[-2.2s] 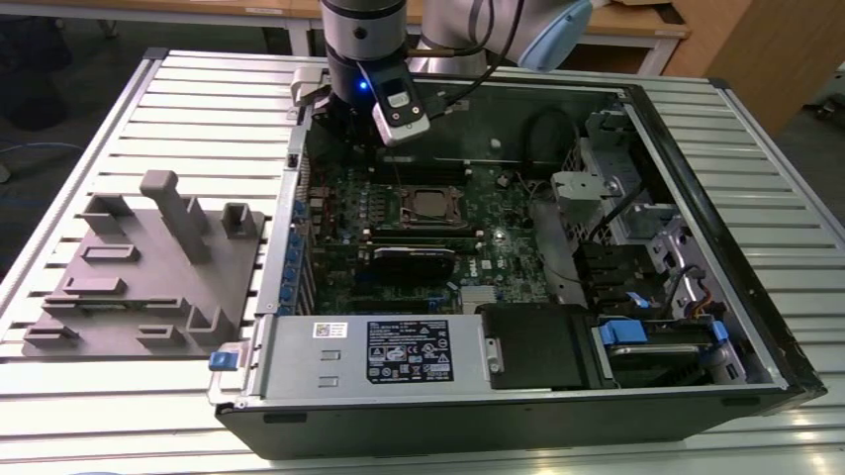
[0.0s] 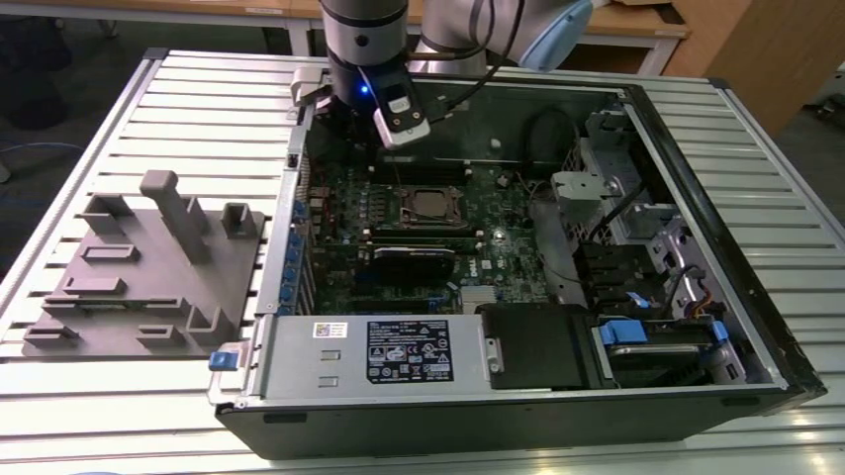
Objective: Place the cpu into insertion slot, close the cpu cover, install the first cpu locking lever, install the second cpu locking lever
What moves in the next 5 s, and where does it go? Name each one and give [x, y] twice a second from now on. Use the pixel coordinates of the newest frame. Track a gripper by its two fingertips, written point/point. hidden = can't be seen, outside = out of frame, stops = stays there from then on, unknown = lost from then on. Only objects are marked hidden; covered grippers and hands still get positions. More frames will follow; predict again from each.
gripper: [373, 202]/[373, 202] [376, 202]/[376, 202] [376, 197]/[376, 197] [376, 197]/[376, 197] [376, 197]/[376, 197] [376, 198]/[376, 198] [376, 196]/[376, 196] [379, 196]/[378, 196] [384, 196]/[384, 196] [391, 196]/[390, 196] [397, 196]/[397, 196]

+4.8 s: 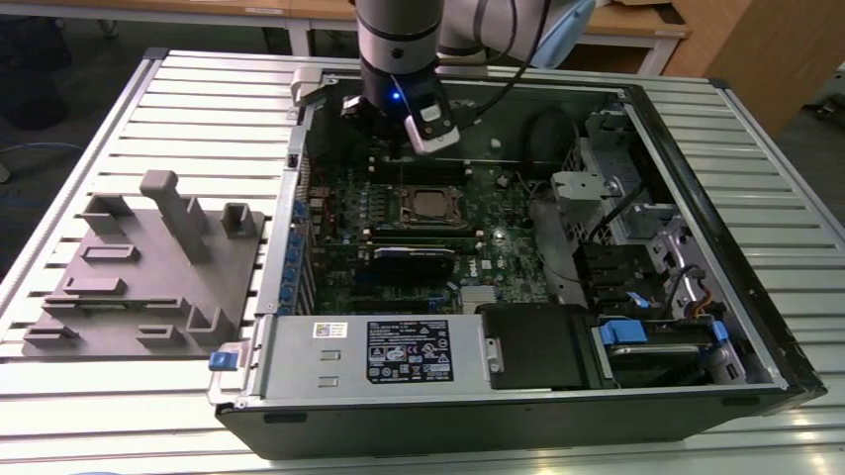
metal cpu locking lever: [401, 173] [406, 173] [411, 174] [416, 175] [421, 175] stops
gripper: [395, 196]/[394, 196] [400, 196]/[400, 196] [404, 196]/[404, 196] [407, 196]/[407, 196] [407, 196]/[407, 196] [408, 196]/[407, 196] [408, 196]/[408, 196] [408, 200]/[408, 200] stops

